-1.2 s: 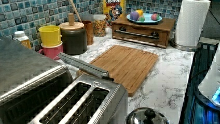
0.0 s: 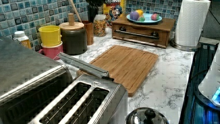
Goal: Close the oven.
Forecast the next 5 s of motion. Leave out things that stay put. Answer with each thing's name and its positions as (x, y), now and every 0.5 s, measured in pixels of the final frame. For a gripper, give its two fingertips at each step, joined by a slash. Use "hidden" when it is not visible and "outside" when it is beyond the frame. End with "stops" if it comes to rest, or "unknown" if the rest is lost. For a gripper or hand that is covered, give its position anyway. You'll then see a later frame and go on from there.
toaster oven door: (74, 73) (74, 73) (74, 73) (74, 73) (74, 73) (74, 73) (74, 73) (74, 73) (74, 73) (71, 69) (67, 66)
black robot gripper: (90, 22)/(93, 21) (95, 38)/(98, 36) (94, 48)/(96, 47) (92, 59)/(94, 58) (90, 66)/(93, 67) (89, 68)/(92, 69) (87, 68)/(90, 69) (86, 67)/(89, 68) (85, 66)/(87, 67) (80, 60)/(82, 61) (75, 54)/(78, 55)

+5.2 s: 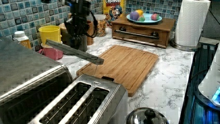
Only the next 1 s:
toaster oven door: (65, 64) (54, 63) (47, 62)
black robot gripper: (73, 51)/(76, 52) (52, 54)/(56, 55) (40, 51)/(44, 52)

